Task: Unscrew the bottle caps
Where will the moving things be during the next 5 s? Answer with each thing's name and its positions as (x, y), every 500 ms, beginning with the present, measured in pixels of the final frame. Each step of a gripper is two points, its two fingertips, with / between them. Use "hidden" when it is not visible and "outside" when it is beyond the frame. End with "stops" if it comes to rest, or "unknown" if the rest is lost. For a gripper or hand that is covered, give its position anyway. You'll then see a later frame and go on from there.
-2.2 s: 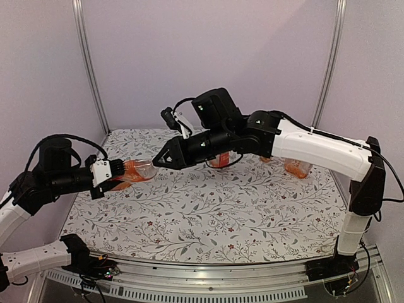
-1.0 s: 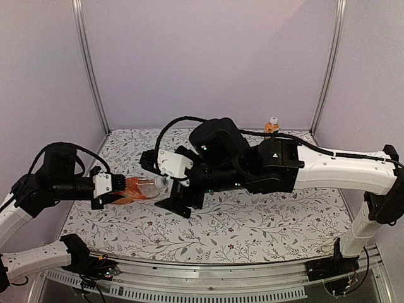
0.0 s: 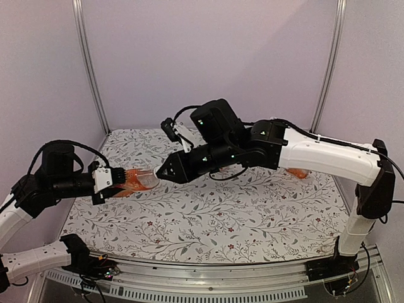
clear square bottle with orange label: (132, 181) (131, 207) (131, 198) (133, 186) (133, 184) (134, 191) (134, 209) (134, 212) (134, 206) (134, 199) (134, 193)
white cap of square bottle: (158, 172) (160, 209) hidden (161, 175) (159, 175) (161, 186) (161, 210) (161, 214) (163, 203) (162, 193) (161, 185)
robot's left gripper: (127, 175)/(129, 187) (130, 205)/(128, 217) (130, 193)/(129, 205) (128, 177)/(130, 188) (128, 178)/(130, 189) (129, 180)/(131, 191) (132, 205)/(130, 216) (130, 205)/(129, 217) (131, 194)/(131, 205) (130, 187)/(131, 198) (130, 187)/(131, 198)
robot's right gripper: (158, 177)/(163, 175) (164, 217)/(161, 209) (166, 221)/(162, 180) (159, 162)/(176, 159) (158, 177)/(166, 177) (160, 183)/(165, 181) (168, 218)/(165, 211) (175, 218)/(161, 198) (174, 215)/(173, 175) (157, 178)/(174, 162) (162, 192)/(172, 185)

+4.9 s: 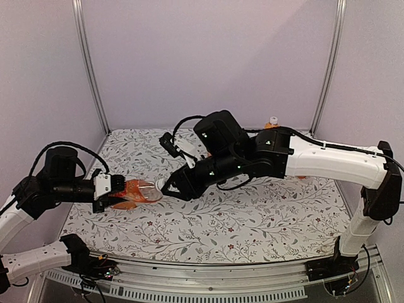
clear square bottle with orange label: (134, 193) (134, 193) (135, 203) (134, 193) (133, 177) (133, 176) (134, 181) (135, 186) (136, 190) (146, 185) (169, 176)
white cap of square bottle: (161, 185) (161, 186) hidden hidden hidden (235, 229) stops
robot's left gripper: (130, 187)/(131, 198) (130, 186)/(131, 197) (134, 200)/(133, 211) (129, 193)/(130, 204) (124, 170)/(128, 179) (125, 170)/(129, 179) (129, 179)/(130, 190) (129, 183)/(129, 194) (128, 183)/(128, 194) (128, 182)/(128, 202) (107, 167)/(124, 180)
robot's right gripper: (163, 192)/(172, 185) (161, 189)/(164, 186) (174, 219)/(173, 210) (204, 184)/(205, 176) (233, 224)/(237, 221) (226, 238)/(245, 221) (178, 178)/(190, 153) (134, 172)/(140, 155) (136, 174)/(141, 161) (140, 173)/(142, 167) (171, 145)/(177, 141)

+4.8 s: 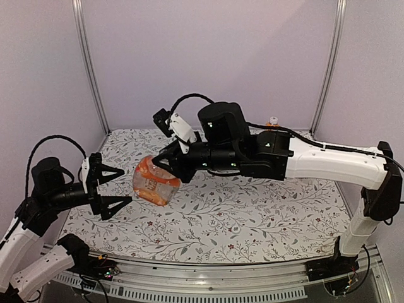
clear square bottle with orange label: (157, 179) (182, 173) (197, 169) stops
slim orange bottle with dark label: (269, 141) (269, 141) (269, 141) (269, 141) (269, 141) (269, 141) (270, 140) (271, 130) (211, 147) (123, 178) (114, 183)
white cap of slim bottle: (273, 120) (273, 120) (273, 120) (273, 120) (273, 120) (273, 120) hidden hidden hidden (133, 154) (124, 157)
robot's left gripper: (123, 172)/(131, 198) (94, 163)/(114, 171) (88, 160)/(109, 167) (89, 161)/(109, 168) (89, 161)/(109, 168) (89, 161)/(109, 168) (89, 161)/(109, 168) (90, 161)/(110, 168) (100, 161)/(116, 176) (113, 170)/(116, 203) (118, 184)/(119, 202)
robot's right gripper: (155, 160)/(160, 155) (183, 153)/(189, 150) (187, 150)/(193, 147) (177, 156)/(199, 145) (188, 132)/(213, 118) (267, 104)/(287, 103) (268, 125)/(278, 124) (271, 123)/(277, 123) (207, 91)/(214, 87) (126, 174)/(130, 166) (119, 169)/(124, 161)

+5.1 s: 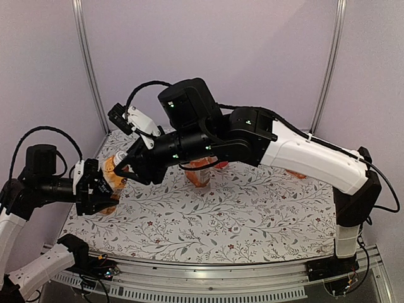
slim orange bottle with dark label: (111, 184) (106, 157) (105, 157) (108, 174) (111, 208) (112, 200) (117, 179) (116, 176) (116, 187) (117, 207) (119, 195)
white cap of slim bottle: (121, 158) (124, 144) (128, 148) (128, 151) hidden (133, 197) (136, 171) (134, 167) (136, 183) (139, 210) (139, 193)
robot's left gripper: (117, 184)/(118, 201) (100, 153)/(106, 167) (98, 149)/(103, 162) (100, 155)/(104, 169) (113, 207)/(111, 222) (114, 199)/(113, 214) (112, 175)/(115, 188) (111, 172)/(115, 185) (113, 177)/(116, 190) (118, 199)/(118, 212) (116, 190)/(117, 203)
robot's right gripper: (117, 170)/(126, 158) (129, 155)/(148, 148) (123, 151)/(136, 151) (126, 160)/(131, 159) (134, 216)/(132, 205) (142, 205)/(134, 165) (140, 171)/(153, 148) (133, 171)/(141, 166) (136, 185)/(139, 178) (144, 214)/(140, 206) (150, 217)/(140, 180)

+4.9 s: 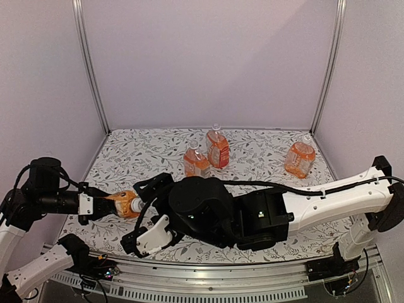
slim orange bottle with dark label: (118, 205) (118, 183) (117, 177) (118, 177) (119, 181) (121, 200) (121, 209) (122, 196) (122, 188) stops
white cap of slim bottle: (138, 205) (138, 178) (136, 171) (137, 170) (139, 175) (141, 200) (142, 212) (142, 194) (141, 182) stops
robot's left gripper: (117, 197)/(117, 210) (113, 176)/(117, 189) (113, 175)/(117, 187) (113, 175)/(117, 187) (114, 175)/(117, 188) (120, 200)/(120, 213) (119, 213)/(117, 224) (118, 199)/(118, 210) (116, 185)/(118, 196) stops
robot's right gripper: (152, 218)/(136, 186) (136, 163)/(155, 138) (134, 180)/(141, 175) (132, 181)/(143, 172) (134, 172)/(139, 168) (141, 214)/(141, 203) (144, 222)/(139, 216) (151, 222)/(140, 186) (141, 175)/(155, 158) (138, 187)/(147, 180) (139, 184)/(143, 181)

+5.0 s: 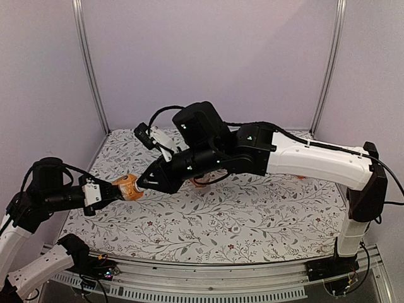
slim orange bottle with dark label: (123, 189) (123, 208) (123, 207) (123, 205) (123, 202) (123, 201) (123, 204) (124, 213) (123, 207) (123, 202) (123, 198)
white cap of slim bottle: (141, 184) hidden (143, 207) (143, 203) (143, 199) (141, 197) (142, 202) (145, 217) hidden hidden (143, 192)
robot's left gripper: (117, 185)/(119, 197) (121, 205)/(120, 217) (119, 204)/(119, 216) (119, 206)/(119, 217) (120, 198)/(120, 210) (119, 197)/(120, 209) (120, 197)/(120, 209) (120, 210)/(120, 222) (119, 209)/(119, 221) (119, 199)/(120, 210) (119, 194)/(121, 206)
robot's right gripper: (139, 186)/(143, 182) (143, 215)/(142, 207) (145, 211)/(141, 205) (153, 212)/(140, 189) (147, 205)/(156, 163) (139, 203)/(151, 181) (142, 201)/(146, 194) (147, 219)/(143, 212) (146, 214)/(138, 211) (158, 225)/(137, 200) (137, 199)/(149, 170)

